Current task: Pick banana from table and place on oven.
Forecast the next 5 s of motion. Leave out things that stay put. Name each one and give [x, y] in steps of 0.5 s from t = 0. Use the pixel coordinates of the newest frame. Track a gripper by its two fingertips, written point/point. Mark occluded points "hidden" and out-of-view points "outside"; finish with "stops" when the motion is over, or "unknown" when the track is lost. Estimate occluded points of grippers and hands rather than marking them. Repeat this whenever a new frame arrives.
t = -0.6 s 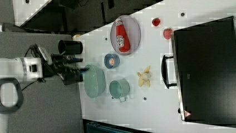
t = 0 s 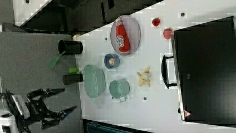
peeled toy banana: [145, 76] [145, 76] [145, 76] [145, 76] [145, 77] [135, 79] [115, 82] [102, 82] [106, 76] [136, 79] [191, 91]
black two-finger gripper: [65, 89]/[77, 107] [97, 79]/[108, 94] [125, 72]/[134, 85] [137, 72]/[146, 84] [141, 75]/[149, 82] [132, 78]/[140, 83] [112, 81]/[120, 86] [98, 81]/[108, 86] [102, 74]/[112, 79] [134, 81]/[143, 84] [192, 99]/[201, 100]

